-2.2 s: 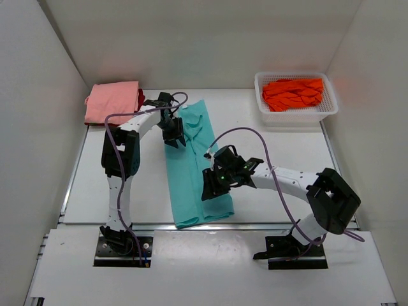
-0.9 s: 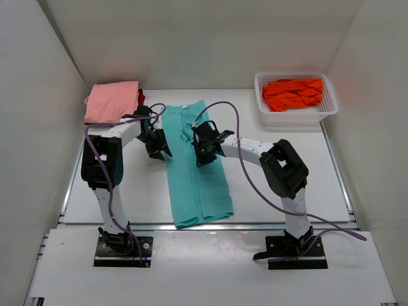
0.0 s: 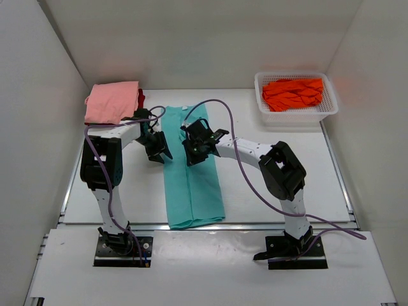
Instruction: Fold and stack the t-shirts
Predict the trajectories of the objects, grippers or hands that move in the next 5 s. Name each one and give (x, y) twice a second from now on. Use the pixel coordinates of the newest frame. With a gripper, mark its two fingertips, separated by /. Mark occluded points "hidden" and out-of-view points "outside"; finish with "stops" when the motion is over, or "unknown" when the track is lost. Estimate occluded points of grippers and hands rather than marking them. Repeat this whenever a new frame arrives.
teal t-shirt: (191, 168) (192, 166) (192, 164) (192, 158) (192, 151) (191, 150) (191, 150) (191, 150) (191, 156) (191, 163) (192, 152)
robot's left gripper: (164, 162)/(172, 158) (164, 163)/(172, 159) (169, 172)/(179, 169) (177, 153)/(186, 150) (170, 160)/(180, 155) (159, 203)/(170, 199) (158, 196)/(169, 190) (158, 196)/(168, 190) (168, 198)/(168, 198) (170, 217)/(170, 217) (173, 181)/(173, 181)
robot's right gripper: (188, 165)/(189, 164) (193, 173)/(197, 171) (214, 182)/(219, 180) (214, 185)/(220, 184) (214, 168)/(220, 167) (214, 194)/(223, 194) (211, 201)/(221, 202) (209, 201)/(219, 203) (212, 204)/(214, 205) (215, 217)/(217, 217) (213, 179)/(214, 179)

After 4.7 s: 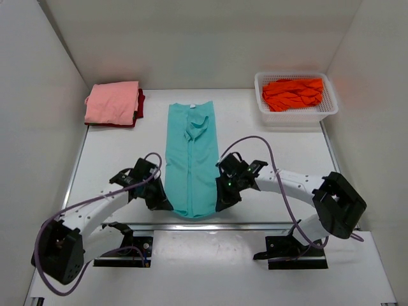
teal t-shirt: (191, 161) (192, 147) (192, 142) (192, 142) (192, 142) (193, 147) (200, 174) (202, 160) (207, 139) (208, 137) (210, 146)
robot's left gripper: (172, 208)/(172, 208) (173, 167)/(173, 167) (169, 148)/(175, 143) (165, 165)/(172, 158) (167, 179)/(174, 173) (170, 180)/(170, 180) (168, 204)/(168, 204) (179, 160)/(179, 160) (183, 119)/(189, 111) (184, 136)/(189, 127) (186, 157)/(192, 152)
robot's right gripper: (216, 209)/(218, 209) (213, 164)/(215, 164) (212, 141)/(215, 142) (218, 157)/(229, 159) (215, 172)/(224, 174) (218, 178)/(219, 178) (223, 211)/(224, 211) (222, 165)/(223, 165) (232, 124)/(234, 125) (235, 116)/(242, 119) (220, 140)/(225, 142)

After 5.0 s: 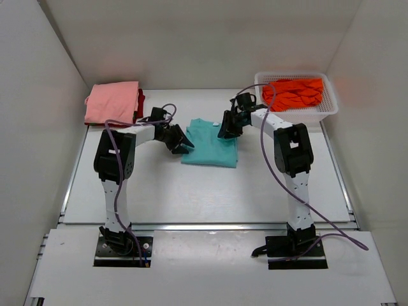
teal t-shirt: (210, 144) (211, 169) (211, 177) (211, 177) (211, 177) (211, 177) (212, 183) (214, 183) (216, 172) (217, 169) (217, 168)
robot's left gripper: (188, 152)/(193, 147) (173, 188)/(181, 183) (178, 153)/(184, 149) (185, 150)/(190, 147) (190, 152)/(193, 150) (192, 155)/(192, 155) (188, 167)/(188, 167) (190, 158)/(190, 158) (196, 141)/(196, 141) (197, 136)/(200, 131) (184, 153)/(194, 145)
robot's right gripper: (220, 137)/(225, 138) (221, 169)/(229, 170) (232, 159)/(240, 160) (233, 166)/(240, 167) (233, 169)/(240, 170) (235, 168)/(236, 169) (237, 173)/(238, 173) (242, 172)/(243, 173) (244, 153)/(245, 154) (244, 140)/(253, 144) (245, 148)/(254, 152)

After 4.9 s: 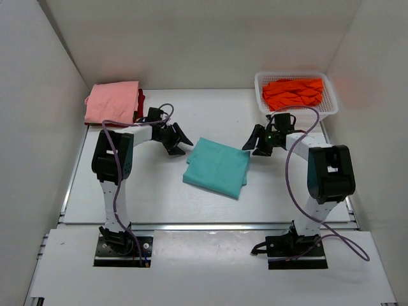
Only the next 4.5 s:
teal t-shirt: (217, 168) (217, 168) (219, 170) (214, 165) (179, 127) (146, 101) (123, 89) (118, 94) (114, 98) (111, 98)
robot's left gripper: (185, 153)/(193, 145) (187, 158)/(201, 154) (192, 167)/(205, 168) (195, 161)/(195, 161) (155, 116)/(156, 116) (137, 99)/(137, 99) (100, 76)/(101, 75) (101, 96)/(101, 96) (84, 101)/(94, 96) (96, 107)/(113, 97)
robot's right gripper: (244, 148)/(253, 152) (251, 151)/(260, 156) (255, 152)/(264, 157) (256, 145)/(264, 150) (248, 144)/(255, 148) (239, 137)/(246, 141) (230, 137)/(237, 141) (226, 134)/(233, 138) (225, 134)/(233, 138) (236, 129)/(255, 137)

